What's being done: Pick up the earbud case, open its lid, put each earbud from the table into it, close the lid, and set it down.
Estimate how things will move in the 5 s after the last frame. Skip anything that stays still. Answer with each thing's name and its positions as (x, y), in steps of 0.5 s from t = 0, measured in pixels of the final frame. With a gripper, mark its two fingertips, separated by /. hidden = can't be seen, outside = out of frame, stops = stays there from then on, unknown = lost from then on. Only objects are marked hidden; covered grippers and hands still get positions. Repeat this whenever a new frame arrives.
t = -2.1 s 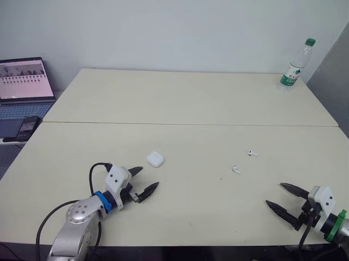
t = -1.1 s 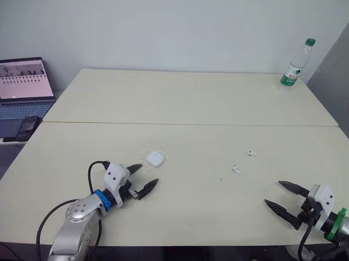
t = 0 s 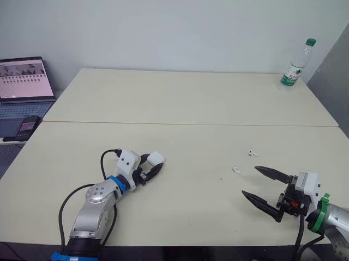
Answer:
white earbud case: (156, 159) (183, 144) (204, 135) (207, 136) (217, 139) (220, 147) (214, 157) (211, 163) (211, 161) (210, 159) (210, 158)
left gripper: (151, 154)/(164, 163) (179, 137)/(191, 150) (200, 127)/(211, 144) (203, 127)/(214, 145) (199, 134)/(208, 153) (199, 143)/(205, 160) (203, 152)/(206, 163) (205, 156)/(207, 164) (205, 154)/(207, 162) stops
right gripper: (255, 167)/(242, 191) (236, 151)/(222, 160) (213, 137)/(204, 140) (208, 134)/(201, 136) (218, 138)/(213, 141) (222, 144)/(216, 151) (217, 152)/(210, 163) (215, 156)/(209, 171) (216, 151)/(210, 169) (220, 144)/(212, 159) (224, 134)/(214, 147)

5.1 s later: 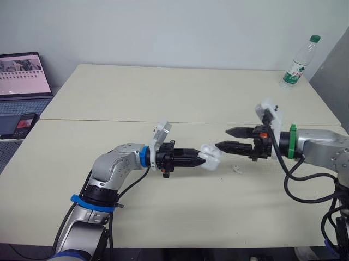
white earbud case: (210, 158) (197, 152) (182, 148) (182, 147) (182, 146) (183, 146) (184, 146) (184, 147) stops
left gripper: (204, 153)/(206, 161) (192, 149)/(195, 156) (178, 146)/(181, 153) (178, 145)/(181, 152) (178, 144)/(182, 151) (179, 144)/(182, 151) (179, 144)/(183, 151) stops
right gripper: (225, 132)/(215, 145) (234, 140)/(225, 153) (232, 161)/(227, 177) (238, 165)/(234, 175) (244, 169)/(241, 173) (256, 179)/(254, 183) (270, 190)/(268, 195) (282, 199)/(280, 205) (283, 198)/(282, 204) (284, 196)/(283, 202) (283, 194)/(283, 198)

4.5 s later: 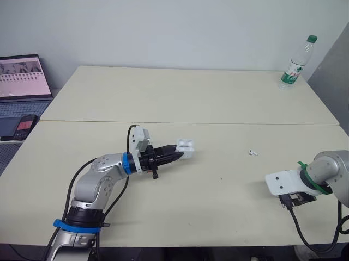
white earbud case: (185, 149) (185, 149) (186, 146) (196, 134) (210, 120) (212, 116) (212, 116) (212, 116) (200, 120) (192, 127) (189, 134)
white earbud: hidden hidden hidden (229, 111) (217, 109) (210, 110) (208, 112) (208, 113) (190, 120) (189, 125) (186, 132)
left gripper: (181, 146)/(184, 153) (181, 146)/(184, 153) (182, 144)/(186, 151) (192, 132)/(197, 138) (207, 119)/(212, 125) (210, 116)/(215, 121) (209, 116)/(215, 120) (209, 116)/(215, 120) (197, 119)/(203, 124) (188, 126)/(193, 131) (185, 133)/(190, 139)
right gripper: (284, 196)/(283, 202) (283, 194)/(283, 198) (268, 182)/(268, 186) (241, 136)/(239, 139) (219, 106)/(216, 108) (212, 107)/(209, 108) (210, 109)/(207, 110) (216, 106)/(206, 107) (243, 120)/(226, 128) (255, 138)/(242, 149) (251, 147)/(245, 157)

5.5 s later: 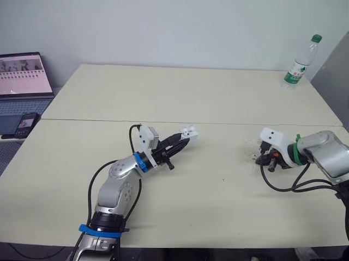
white earbud case: (189, 134) (190, 134) (191, 134) (191, 135) (191, 135) (192, 136) (192, 136) (192, 136) (193, 136) (200, 132) (206, 129)
white earbud: (185, 132) (187, 132) (188, 133) (188, 133) (188, 134) (188, 134) (189, 134) (189, 134) (190, 134) (197, 131) (203, 128)
white earbud: (257, 157) (255, 156) (254, 157) (263, 170) (272, 183) hidden hidden hidden hidden hidden (218, 115)
left gripper: (185, 133)/(190, 139) (187, 133)/(191, 139) (188, 134)/(193, 139) (188, 134)/(193, 140) (188, 134)/(193, 140) (188, 135)/(193, 140) (188, 135)/(193, 141) (189, 135)/(194, 141) (189, 135)/(194, 140) (196, 132)/(201, 137) (202, 129)/(208, 134)
right gripper: (258, 157)/(255, 162) (258, 152)/(252, 162) (253, 156)/(250, 160) (262, 168)/(261, 173) (271, 180)/(272, 187) (272, 182)/(273, 188) (271, 181)/(271, 187) (270, 180)/(270, 185) (257, 171)/(256, 174) (237, 138)/(233, 142) (219, 112)/(213, 117)

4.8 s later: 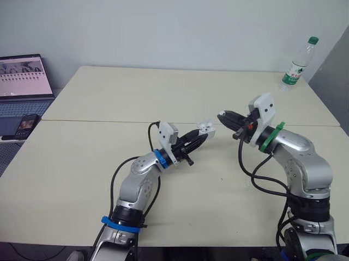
white earbud case: (206, 129) (206, 129) (207, 128) (205, 128) (207, 127) (210, 132) (213, 133) (213, 133) (211, 140) (212, 152) (214, 157)
white earbud: (203, 128) (203, 128) (204, 127) (203, 126) (204, 125) (206, 128) (209, 130) (208, 131) (206, 138) (207, 150) (209, 154)
white earbud: (222, 114) (211, 117) (213, 122) (210, 124) (210, 125) (214, 128) (218, 129) (217, 129) (216, 136) (217, 150) (219, 154)
left gripper: (202, 129)/(208, 134) (202, 128)/(208, 133) (203, 127)/(209, 132) (202, 127)/(208, 132) (203, 126)/(209, 131) (204, 130)/(209, 135) (206, 132)/(211, 137) (206, 133)/(211, 138) (205, 139)/(209, 145) (205, 150)/(209, 157) (206, 153)/(210, 161)
right gripper: (223, 111)/(217, 116) (212, 113)/(206, 118) (215, 119)/(209, 123) (219, 116)/(207, 127) (228, 103)/(212, 116) (232, 117)/(226, 121) (223, 126)/(221, 130) (224, 123)/(222, 125) (229, 121)/(226, 123) (223, 135)/(221, 137) (221, 142)/(219, 145)

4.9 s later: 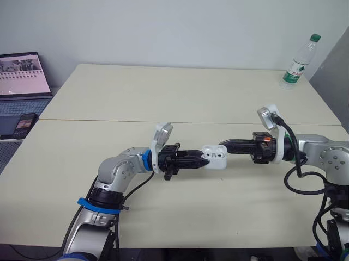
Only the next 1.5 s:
white earbud case: (214, 157) (213, 158) (211, 167) (209, 166)
left gripper: (206, 153)/(210, 162) (206, 152)/(209, 160) (206, 161)/(210, 168) (204, 160)/(211, 169)
right gripper: (220, 142)/(219, 145) (222, 141)/(220, 143) (242, 152)/(240, 154) (250, 159)/(248, 161)

